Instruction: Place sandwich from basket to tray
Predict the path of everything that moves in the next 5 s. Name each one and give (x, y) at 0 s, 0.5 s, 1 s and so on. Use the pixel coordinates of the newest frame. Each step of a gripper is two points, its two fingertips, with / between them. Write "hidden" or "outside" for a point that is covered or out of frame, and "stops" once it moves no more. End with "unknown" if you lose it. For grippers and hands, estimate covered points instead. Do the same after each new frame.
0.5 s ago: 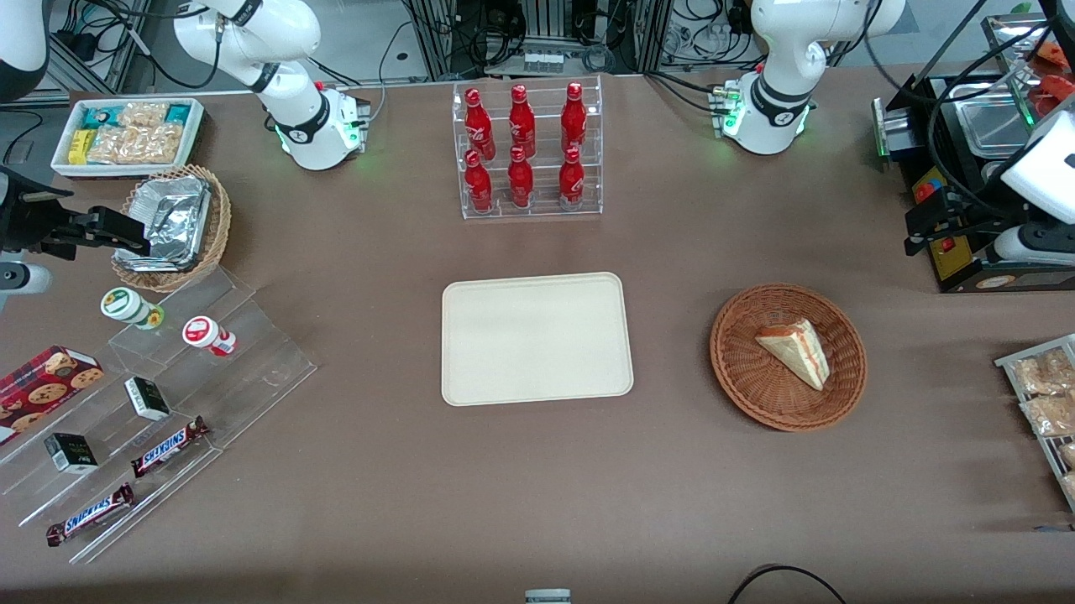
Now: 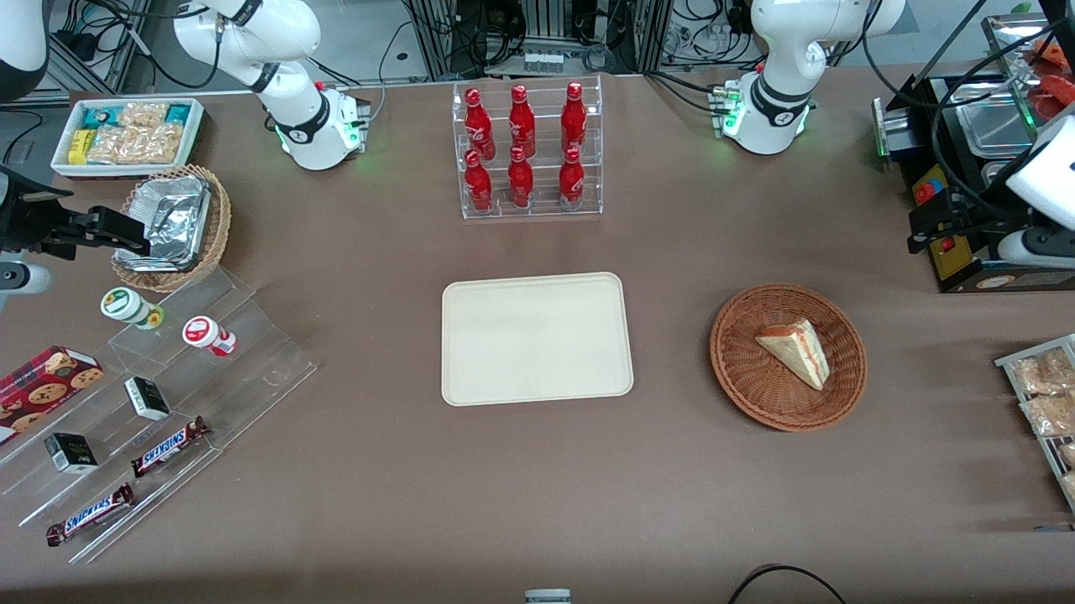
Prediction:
triangular sandwich: (798, 349) (798, 349) (798, 349) (798, 349) (798, 349) (797, 353) (788, 354) (758, 337) (647, 341) (552, 339) (542, 339)
gripper: (913, 248)/(986, 253) (861, 306)/(918, 299) (830, 317)/(873, 297) (805, 340)/(840, 315) (787, 349)/(819, 325) (785, 350)/(807, 333) (784, 346)/(796, 338) (764, 327)/(773, 323) (636, 312)/(646, 311) (545, 316)/(554, 316) (524, 322)/(533, 322)

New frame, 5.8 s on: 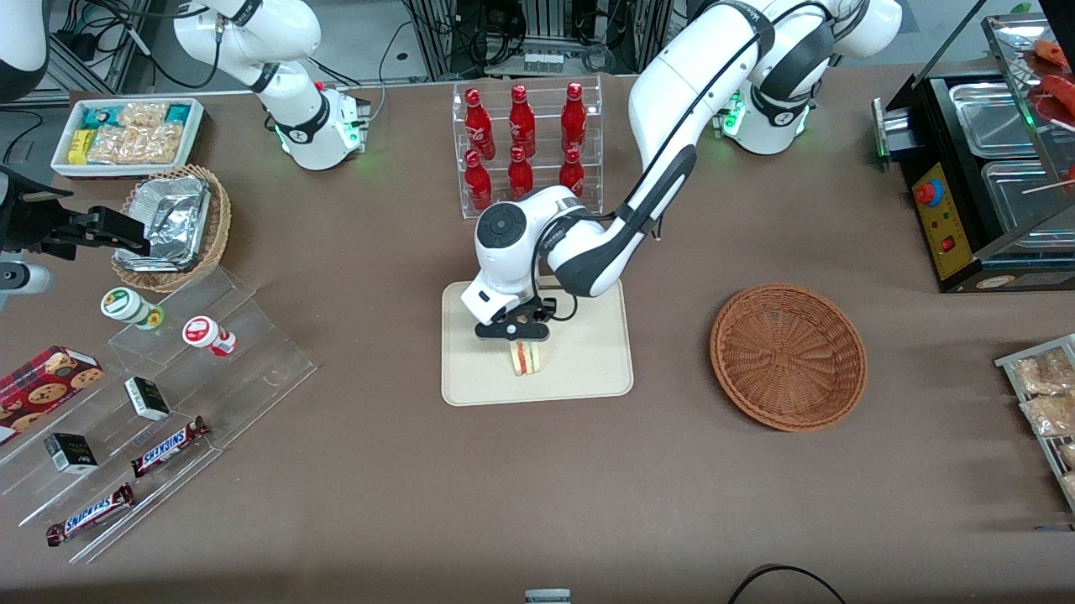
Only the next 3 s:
gripper: (513, 325)/(533, 325) (503, 319)/(553, 315) (599, 298)/(658, 285) (725, 264)/(792, 257) (842, 245)/(913, 245) (888, 236)/(961, 238) (908, 235)/(981, 237)

